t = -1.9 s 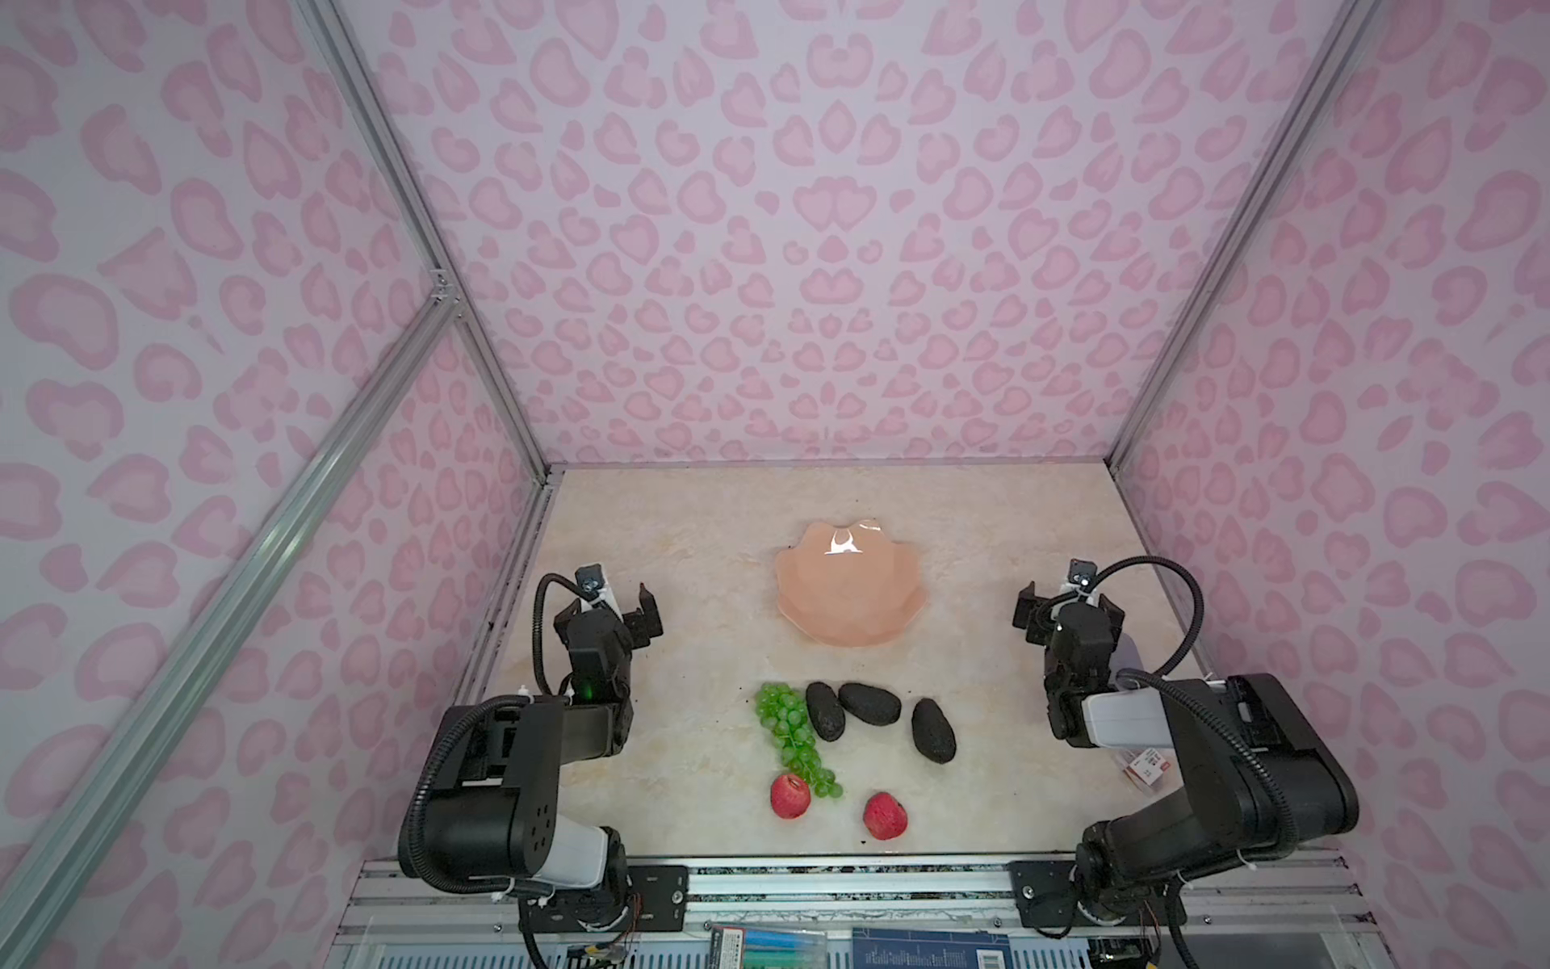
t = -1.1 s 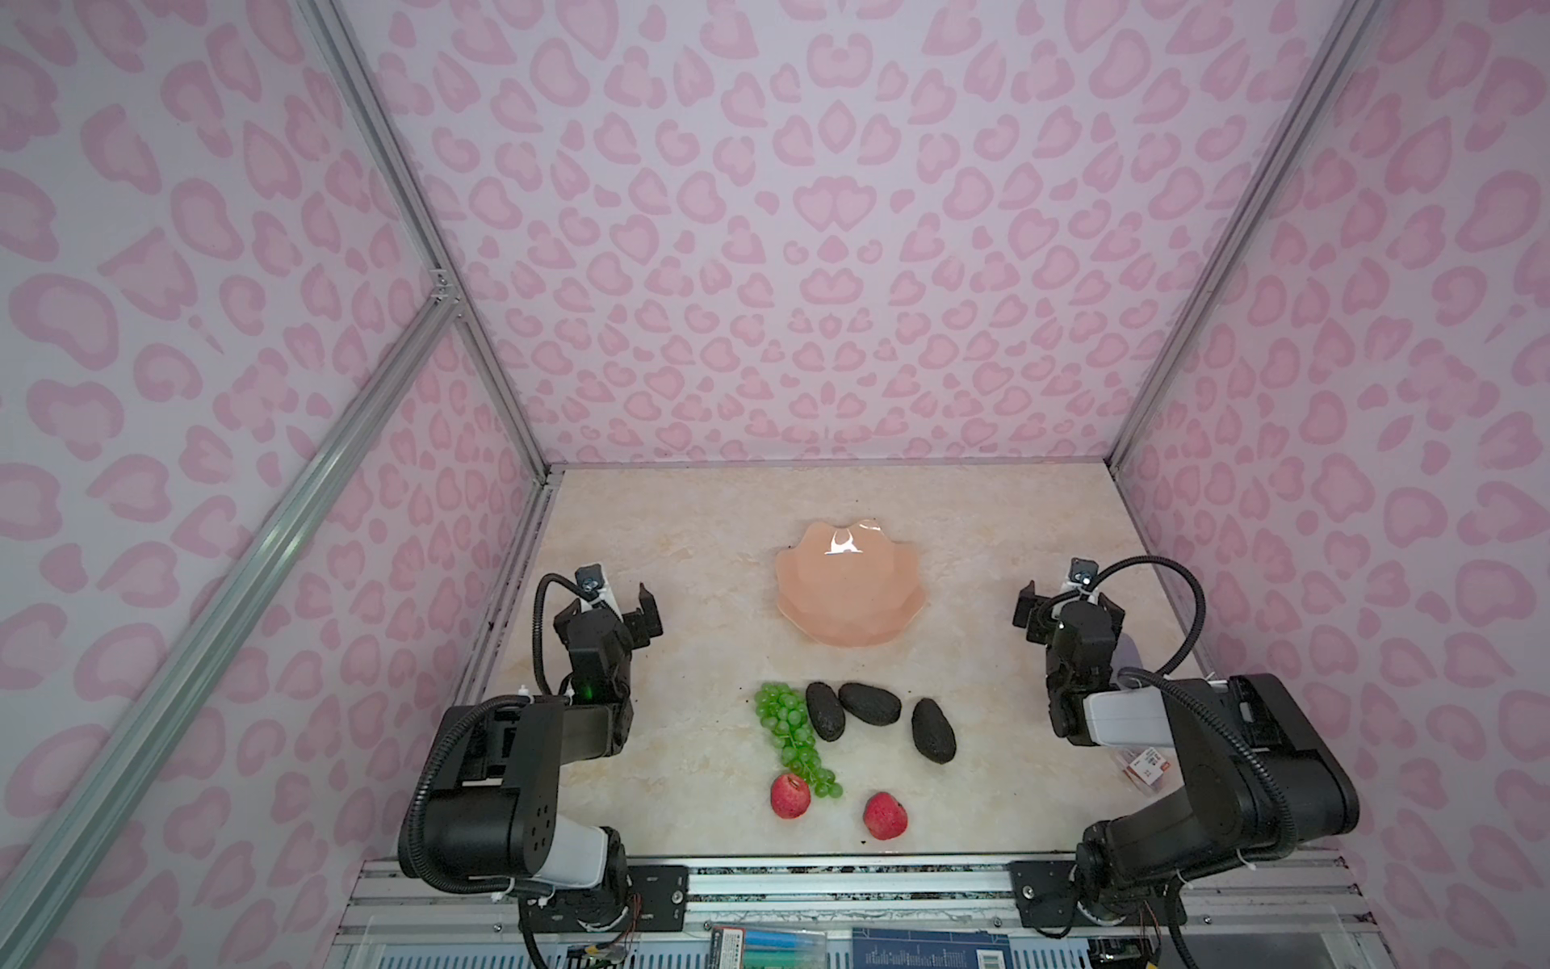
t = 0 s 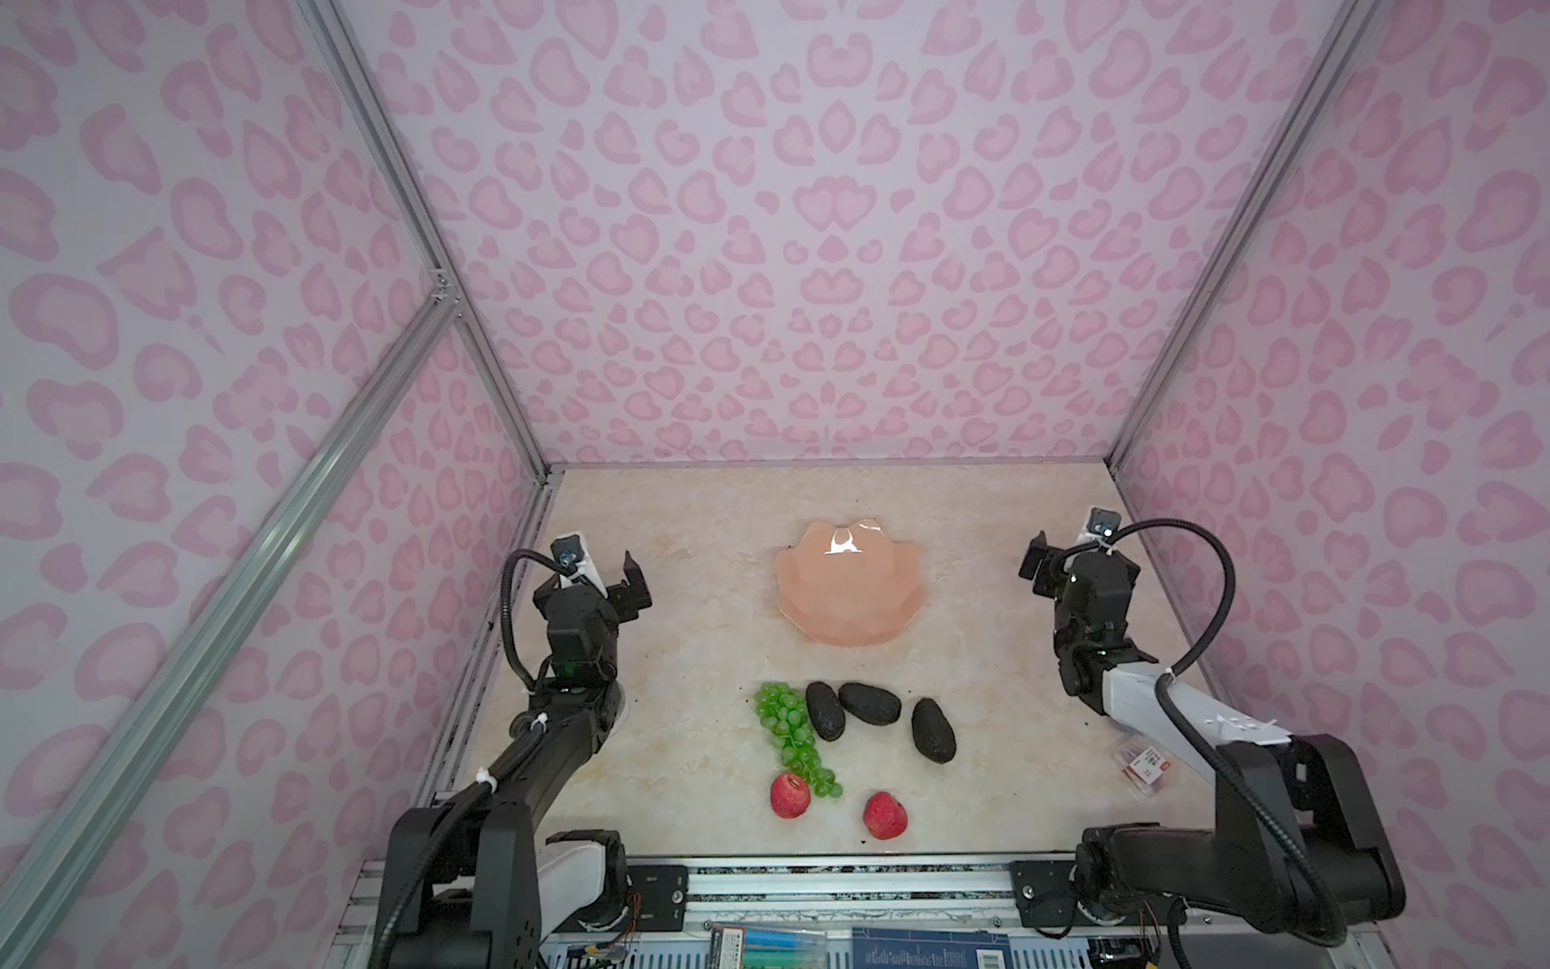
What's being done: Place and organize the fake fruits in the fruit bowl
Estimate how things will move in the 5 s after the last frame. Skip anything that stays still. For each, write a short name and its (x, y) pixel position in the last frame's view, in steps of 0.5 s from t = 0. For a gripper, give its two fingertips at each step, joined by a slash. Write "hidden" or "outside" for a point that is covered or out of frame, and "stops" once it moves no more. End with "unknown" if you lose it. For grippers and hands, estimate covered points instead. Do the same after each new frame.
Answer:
dark avocado: (932, 729) (932, 729) (932, 729) (932, 718) (945, 608) (874, 562) (854, 576) (835, 591) stops
robot's left gripper: (564, 571)/(629, 556) (544, 576)/(611, 553) (557, 581)/(623, 560) (557, 581)/(624, 560) (559, 582)/(625, 561) (556, 583)/(623, 562) (562, 588)/(629, 567) (635, 648)/(688, 639) (718, 735)/(769, 740) (754, 777)/(809, 796) (773, 784)/(804, 795)
robot's right gripper: (1042, 537)/(1109, 553) (940, 631)/(994, 626) (907, 723)/(957, 714) (914, 714)/(935, 711) (930, 589)/(958, 589) (862, 547)/(887, 544) (831, 556)/(854, 552) (830, 526)/(874, 520) (892, 545)/(948, 544) (925, 565)/(982, 568) (944, 577)/(1001, 583)

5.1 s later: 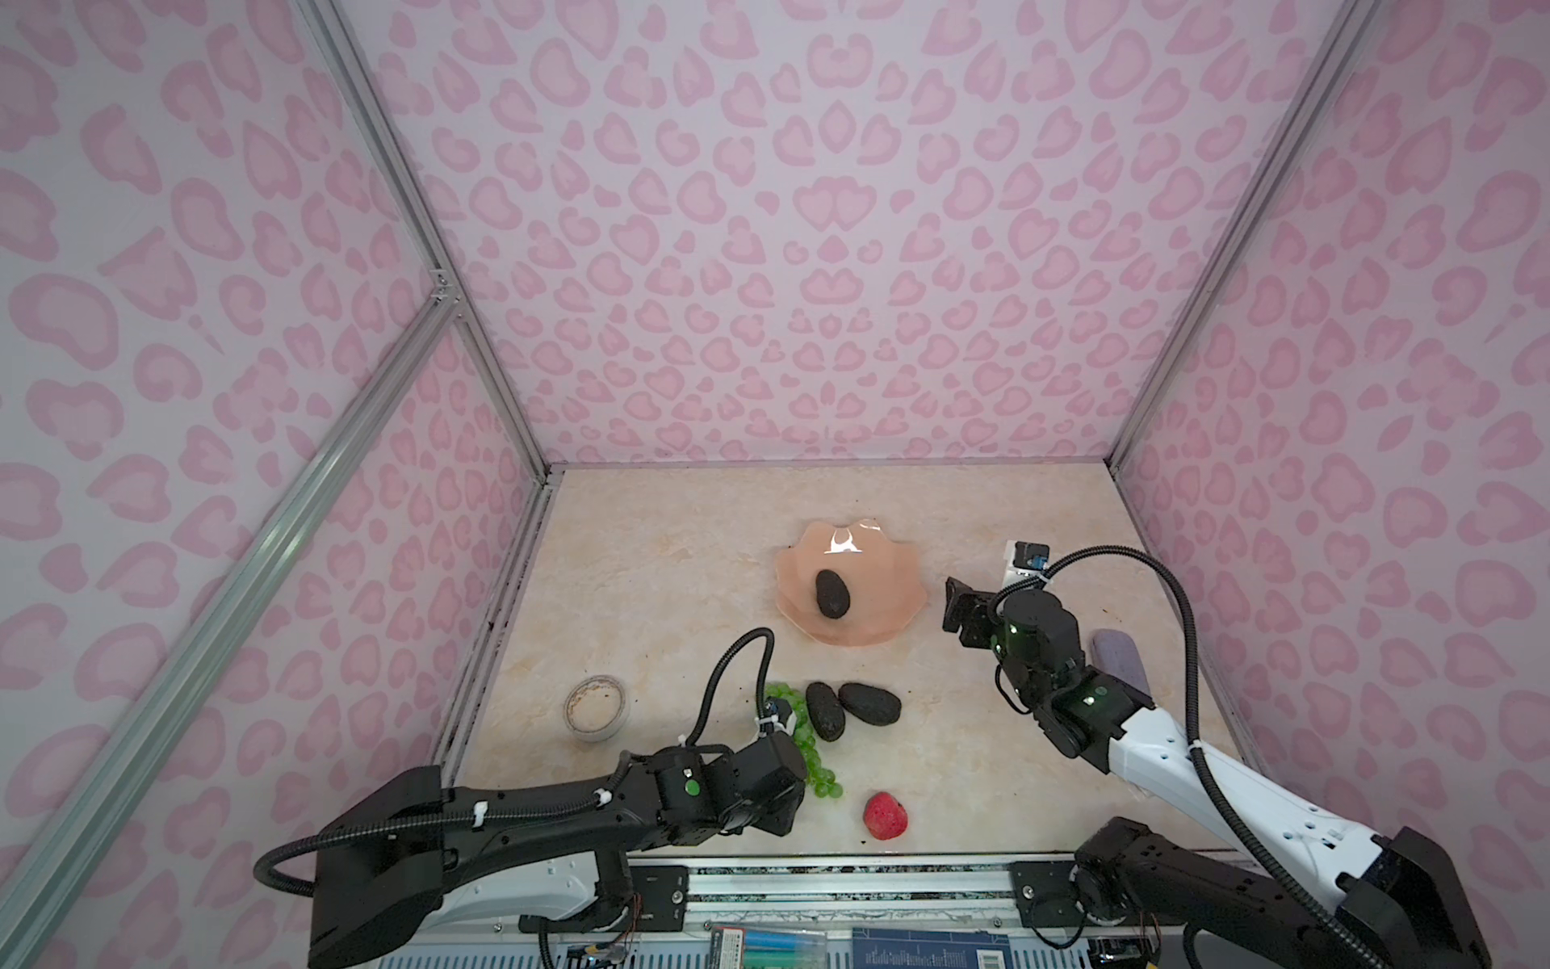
round red fruit: hidden (758, 640) hidden hidden hidden (867, 596) (867, 601) (867, 601) (867, 601) hidden hidden
robot's left gripper: (771, 785)/(801, 795) (740, 685)/(773, 695) (774, 564)/(805, 571) (821, 536)/(849, 542) (833, 535)/(864, 542) (829, 518)/(865, 525) (742, 527)/(793, 535) (639, 594)/(706, 588) (622, 619)/(690, 610) (633, 639)/(698, 630) (667, 660)/(721, 655)
robot's right gripper: (949, 581)/(1007, 587) (972, 584)/(1032, 594) (976, 600)/(1039, 607) (974, 604)/(1036, 610) (984, 599)/(1047, 607) (974, 607)/(1032, 611) (885, 731)/(934, 710) (852, 801)/(898, 777) (860, 759)/(879, 753) (861, 607)/(880, 604) (819, 613)/(851, 604)

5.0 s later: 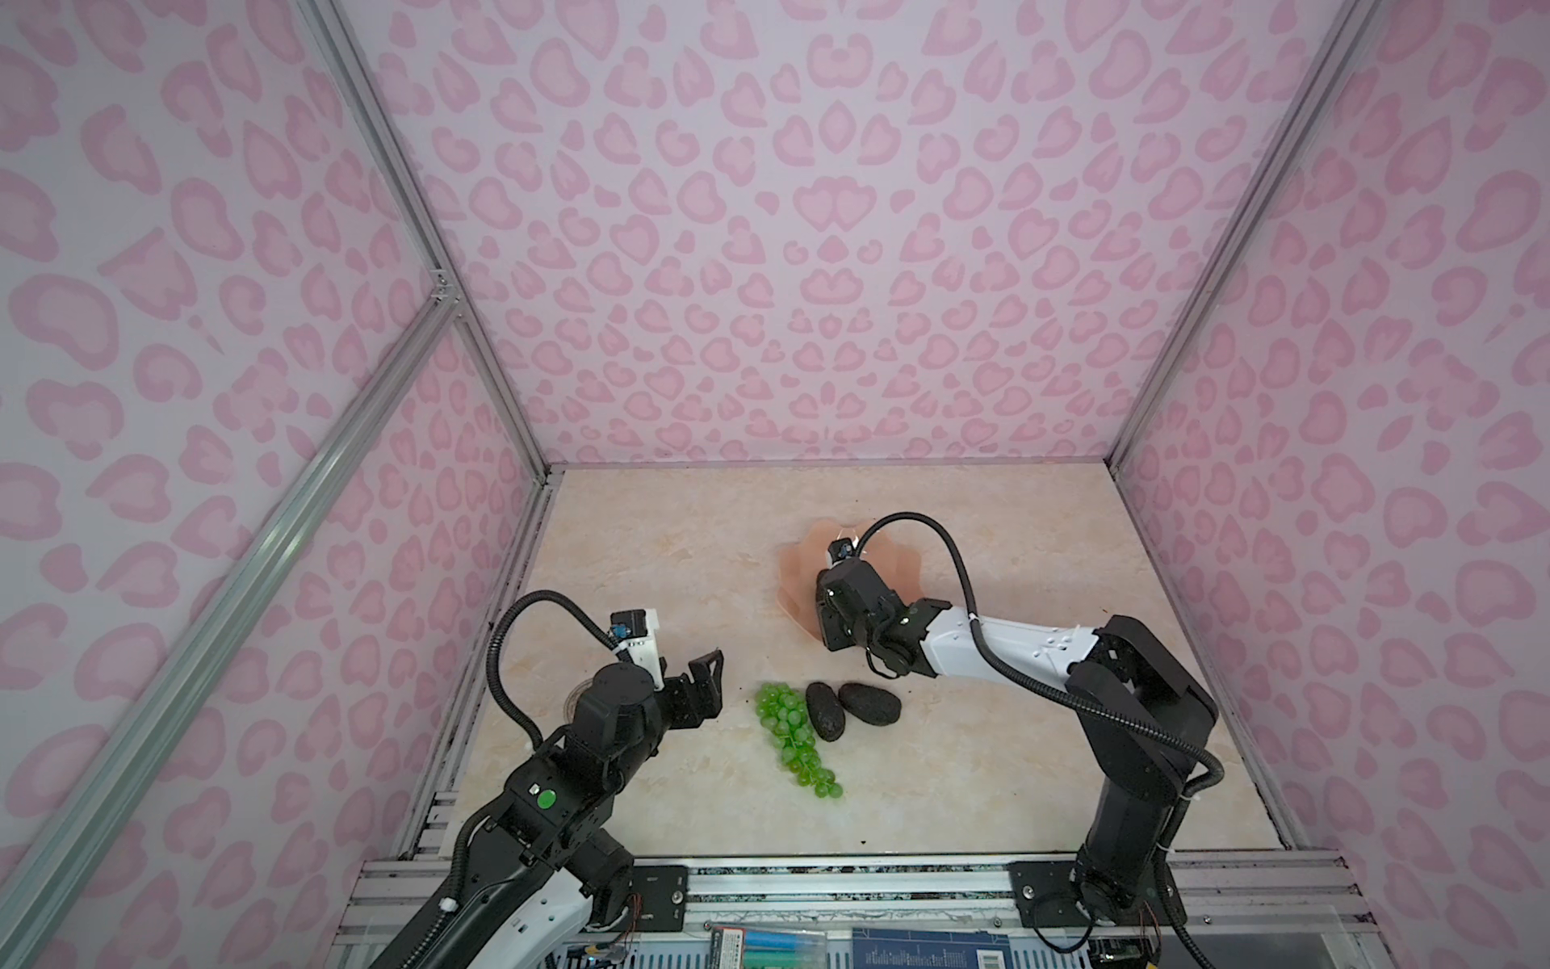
dark avocado: (823, 710) (823, 710) hidden hidden hidden hidden (828, 673) (816, 614) (808, 593) (817, 594) (821, 596)
robot's left gripper: (667, 660)/(721, 655) (745, 684)/(791, 689) (809, 707)/(851, 709) (818, 721)/(858, 722) (813, 706)/(860, 706) (806, 694)/(848, 695) (812, 686)/(841, 688) (800, 612)/(829, 615) (787, 593)/(815, 594) (790, 586)/(823, 587) (743, 545)/(784, 547)
robot's right gripper: (819, 613)/(851, 604) (853, 587)/(902, 579) (957, 601)/(1012, 607) (986, 610)/(1040, 620) (995, 613)/(1049, 624) (997, 614)/(1051, 624) (999, 616)/(1054, 626) (1003, 617)/(1058, 627) (1009, 621)/(1064, 633) (1011, 623)/(1067, 635) (951, 648)/(999, 651)

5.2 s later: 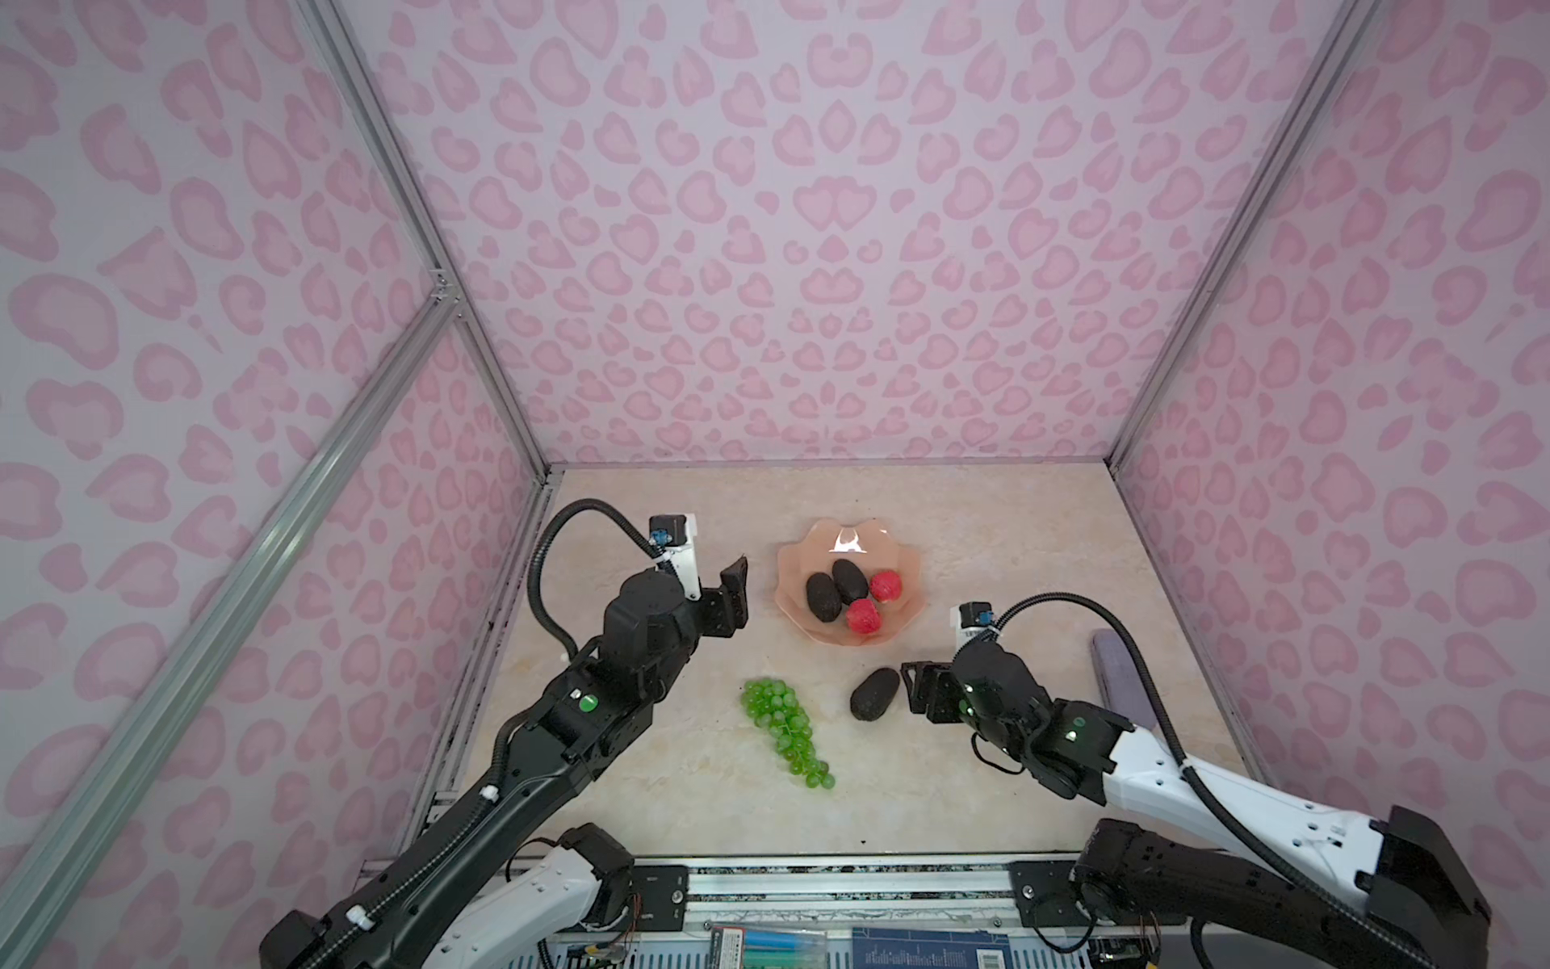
dark avocado: (874, 693) (881, 688) (889, 679) (932, 615) (896, 598) (885, 600) (879, 596) (879, 596) (879, 596) (879, 596) hidden
bunch of green grapes: (787, 729) (787, 729) (787, 729) (787, 729) (787, 729) (787, 729) (787, 729) (787, 729) (788, 711) (810, 642) (844, 576)
robot's left gripper: (693, 560)/(746, 563) (638, 609)/(706, 610) (634, 614)/(703, 614) (632, 615)/(703, 615) (631, 617)/(701, 617) (630, 617)/(701, 617) (641, 620)/(709, 628) (668, 638)/(730, 661) (672, 640)/(734, 666) (707, 659)/(763, 692) (723, 656)/(777, 689)
robot's right gripper: (902, 669)/(950, 669) (857, 682)/(901, 690) (882, 681)/(904, 687) (924, 610)/(949, 617) (886, 590)/(909, 597) (865, 578)/(906, 587) (771, 707)/(816, 679) (751, 720)/(796, 698) (767, 706)/(785, 699) (798, 627)/(814, 623) (834, 556)/(851, 555)

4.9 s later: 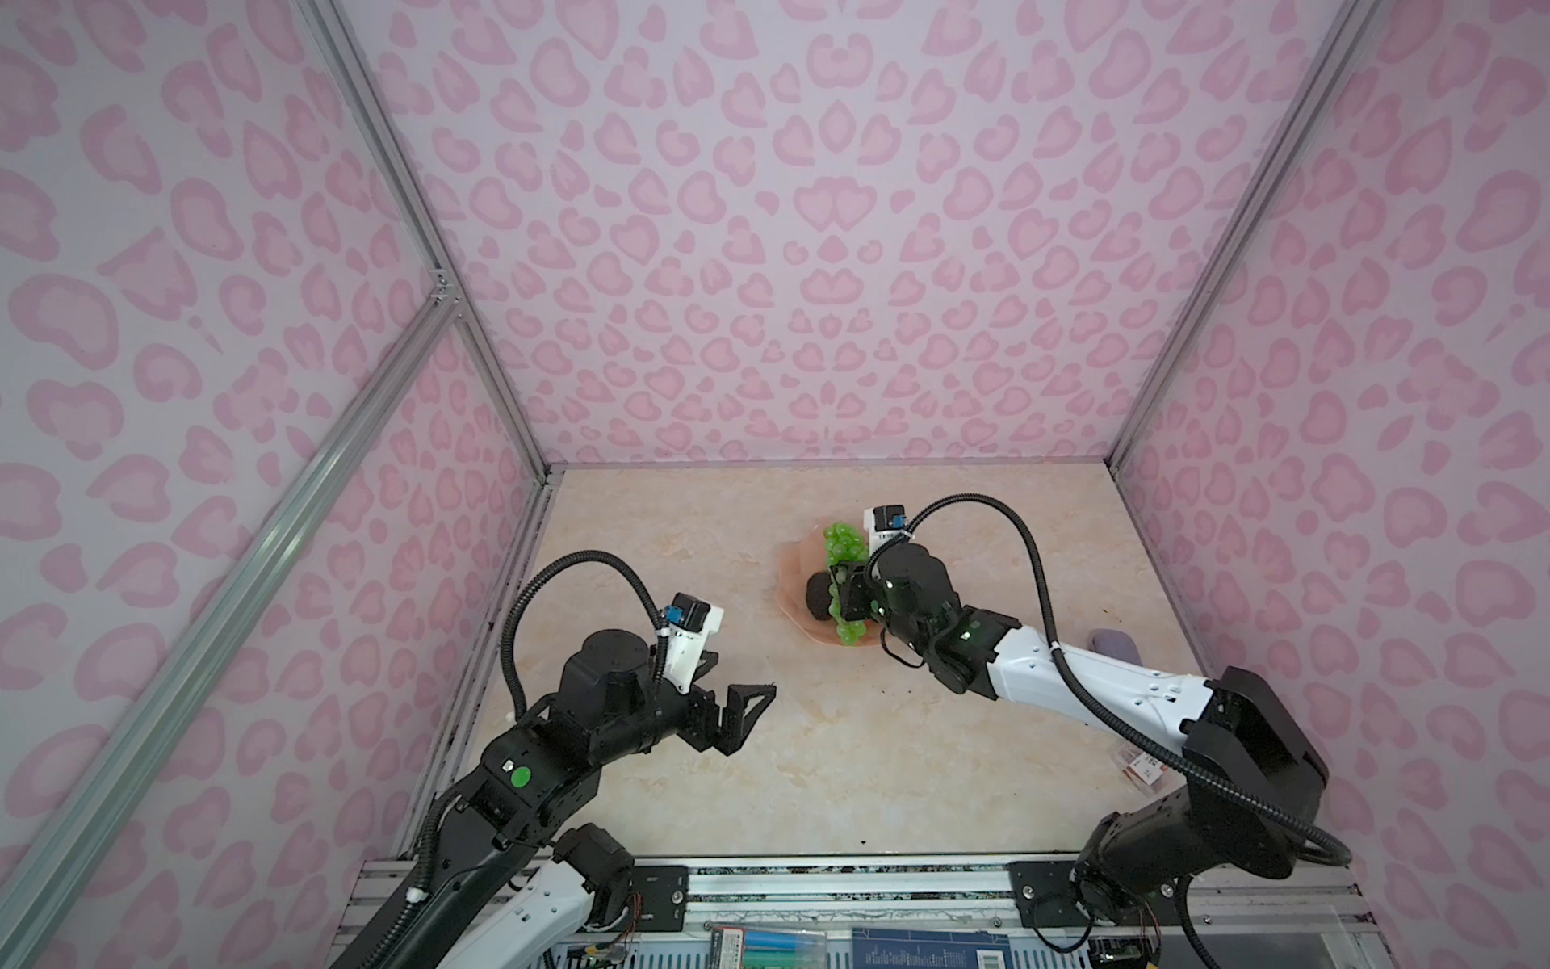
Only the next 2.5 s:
robot's left gripper: (719, 658)/(774, 691) (727, 628)/(785, 658) (727, 608)/(787, 630) (699, 600)/(763, 617) (571, 631)/(637, 613) (576, 611)/(638, 596)
robot's right gripper: (832, 565)/(849, 564) (829, 558)/(848, 558) (819, 548)/(867, 547) (878, 543)/(933, 537) (1025, 595)/(1093, 605) (1028, 600)/(1095, 609)

